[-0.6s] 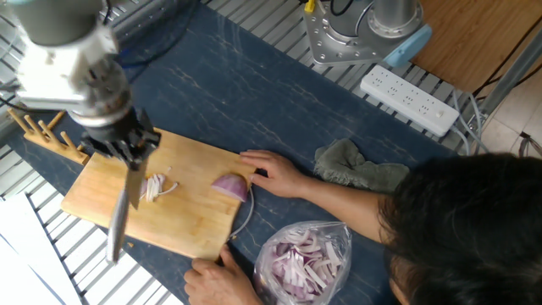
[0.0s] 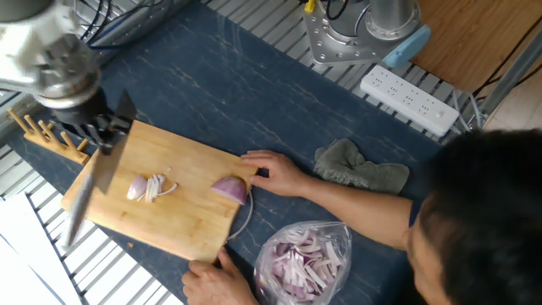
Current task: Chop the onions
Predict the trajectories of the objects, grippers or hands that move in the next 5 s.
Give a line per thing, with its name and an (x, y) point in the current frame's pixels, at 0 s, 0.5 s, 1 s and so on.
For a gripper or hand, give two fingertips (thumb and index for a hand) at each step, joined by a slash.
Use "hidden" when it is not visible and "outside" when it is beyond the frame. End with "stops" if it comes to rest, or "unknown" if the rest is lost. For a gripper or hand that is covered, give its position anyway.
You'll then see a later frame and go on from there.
steel cleaver: (104, 164) (84, 158) (68, 153) (36, 120) (36, 118) (40, 115) (49, 116) (55, 125) (63, 132) (68, 136) (72, 138)
onion slices: (156, 187) (156, 188) (157, 189) (157, 189) (157, 189) (157, 189) hidden hidden hidden hidden (307, 261)
small onion chunk: (137, 187) (137, 188) (137, 189) (137, 189) (137, 189) (137, 189) hidden hidden hidden hidden (293, 261)
hand on the left: (221, 249)/(191, 263) (207, 238)/(175, 251) (196, 229)/(163, 241) (91, 180)/(83, 183) (110, 194)/(103, 197) (152, 184)/(128, 177) (183, 185)/(164, 174) (196, 194)/(179, 185) (273, 217)/(257, 208) (282, 231)/(257, 221) (193, 194)/(175, 183)
gripper: (109, 149)/(109, 149) (90, 148)/(89, 148) (61, 135)/(60, 135) (38, 114)/(38, 113) (36, 108)/(36, 108) (44, 106)/(44, 105) (51, 108)/(50, 108) (60, 115)/(59, 115) (71, 125)/(70, 124) (75, 130)/(72, 129) (84, 131)/(68, 125)

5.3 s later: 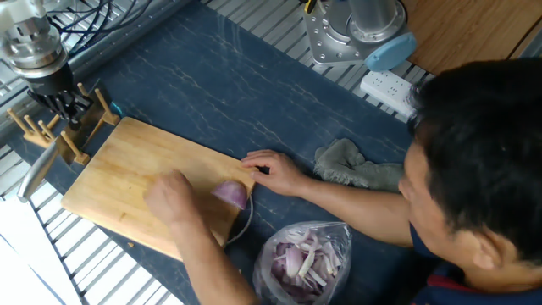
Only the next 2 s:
hand on the left: (182, 180)/(174, 172) (184, 184)/(176, 177) (186, 191)/(178, 186) (216, 208)/(206, 202) (274, 219)/(260, 208)
gripper: (86, 131)/(65, 124) (92, 132)/(63, 123) (96, 130)/(63, 121) (96, 128)/(61, 119) (96, 119)/(61, 110)

